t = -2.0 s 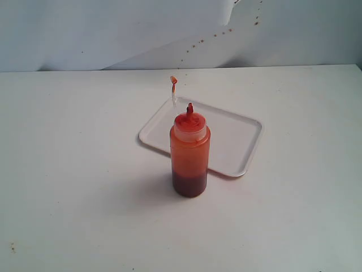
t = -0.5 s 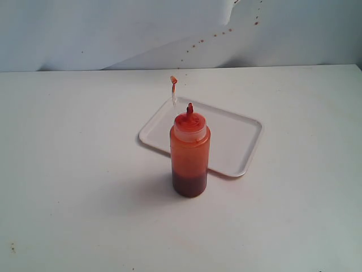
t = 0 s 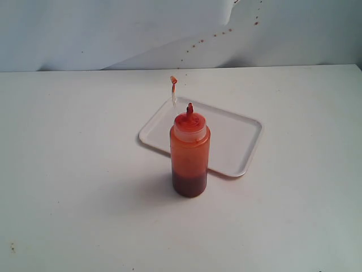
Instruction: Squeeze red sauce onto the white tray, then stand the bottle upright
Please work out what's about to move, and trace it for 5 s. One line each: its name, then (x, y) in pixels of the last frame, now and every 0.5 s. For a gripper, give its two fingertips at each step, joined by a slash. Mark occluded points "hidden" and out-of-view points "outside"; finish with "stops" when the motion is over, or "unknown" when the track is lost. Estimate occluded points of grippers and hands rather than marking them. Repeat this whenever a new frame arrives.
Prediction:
robot's left gripper: outside outside outside (104, 150)/(104, 150) (130, 179)/(130, 179) (132, 181)/(133, 183) (126, 156)/(138, 196) (149, 142)/(167, 185) (158, 144)/(172, 189) (172, 151)/(181, 191) (182, 150)/(189, 190)

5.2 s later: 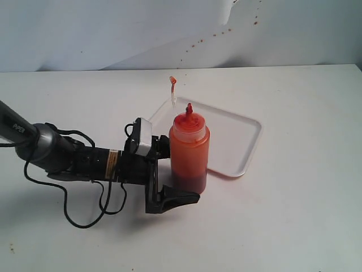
red sauce squeeze bottle: (189, 154) (189, 154) (191, 153) (182, 145) (153, 125) (144, 107) (135, 90) (132, 77) (141, 68) (136, 46) (137, 43)
robot's left gripper: (195, 155)/(200, 197) (201, 151)/(210, 191) (201, 161)/(206, 188) (201, 161)/(203, 191) (169, 134)/(170, 163) (157, 113)/(164, 137) (137, 102)/(152, 120) (124, 93)/(141, 115) (116, 61)/(131, 88) (109, 12)/(116, 42) (127, 6)/(121, 28)
robot's right gripper: outside outside outside outside outside outside outside outside (346, 56)/(346, 56) (280, 12)/(280, 12) (224, 11)/(224, 11)

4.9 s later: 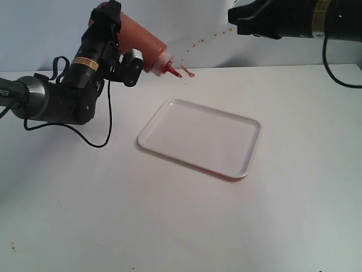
red sauce squeeze bottle: (135, 41) (147, 48) (154, 53) (155, 55) (157, 58) stops
robot's left gripper: (119, 4)/(114, 29) (143, 9)/(135, 28) (147, 10)/(138, 28) (152, 13)/(142, 31) (153, 17)/(143, 34) stops
robot's right gripper: (230, 13)/(230, 13) (205, 23)/(225, 20) (170, 52)/(201, 38) (155, 69)/(185, 50) (153, 70)/(181, 50) (153, 78)/(180, 59) (152, 77)/(172, 62) (149, 77)/(181, 58) (153, 74)/(175, 62) (153, 74)/(174, 62) (147, 77)/(179, 59)

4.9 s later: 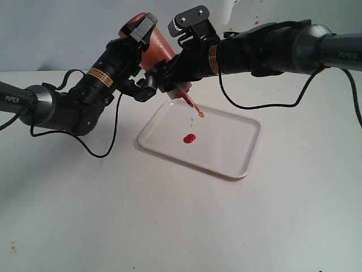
red sauce squeeze bottle: (158, 57) (158, 57) (158, 57) (154, 53) (152, 52) (142, 46) (130, 51) (138, 45) (158, 52) (174, 61) (180, 72)
robot's left gripper: (153, 17)/(143, 34) (153, 17)/(144, 33) (153, 17)/(143, 33) (145, 13)/(137, 32) (141, 12)/(134, 32) (119, 8)/(123, 34) (98, 34)/(118, 58) (113, 36)/(140, 55) (139, 60)/(165, 72) (188, 93)/(203, 110) (189, 100)/(203, 117)
robot's right gripper: (149, 76)/(178, 60) (160, 56)/(189, 40) (271, 91)/(271, 91) (273, 77)/(273, 77) (275, 69)/(275, 69) (277, 66)/(277, 66) (276, 63)/(276, 63) (276, 62)/(276, 62) (270, 58)/(270, 58) (235, 64)/(259, 54) (205, 86)/(227, 60)

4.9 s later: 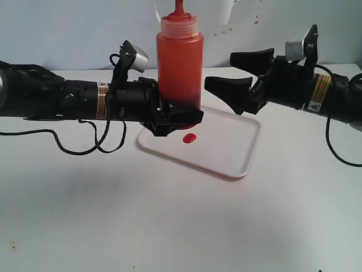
red sauce squeeze bottle: (180, 70) (182, 81) (185, 97) (184, 96) (184, 96) (183, 97) (184, 97) (184, 98) (188, 99) (181, 105) (162, 123)
robot's left gripper: (189, 100)/(203, 116) (190, 106)/(202, 127) (190, 121)/(198, 145) (191, 122)/(198, 146) (191, 122)/(198, 146) (190, 120)/(199, 149) (190, 126)/(199, 157) (190, 126)/(199, 157) (173, 125)/(175, 163) (117, 95)/(123, 123) (106, 91)/(114, 116)
robot's right gripper: (206, 83)/(230, 59) (180, 101)/(200, 70) (172, 99)/(185, 78) (170, 99)/(183, 78) (170, 99)/(183, 78) (170, 98)/(183, 78) (171, 97)/(185, 78) (171, 97)/(186, 78) (173, 97)/(189, 79) (168, 100)/(185, 82) (147, 119)/(165, 99)

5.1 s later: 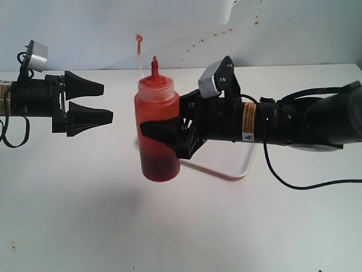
red sauce squeeze bottle: (158, 127) (126, 175) (130, 173) (131, 173) (131, 174) (138, 178) (141, 180) stops
robot's left gripper: (106, 91)/(114, 116) (106, 90)/(114, 116) (106, 90)/(114, 115) (107, 95)/(113, 121) (109, 106)/(116, 126) (109, 107)/(116, 126) (109, 107)/(116, 126) (109, 107)/(116, 126) (109, 107)/(116, 126) (110, 116)/(116, 136) (111, 117)/(118, 134)
robot's right gripper: (142, 127)/(159, 106) (111, 180)/(125, 150) (117, 181)/(131, 150) (116, 181)/(131, 151) (116, 184)/(130, 153) (115, 187)/(130, 152) (110, 192)/(129, 145) (90, 154)/(113, 104) outside outside outside

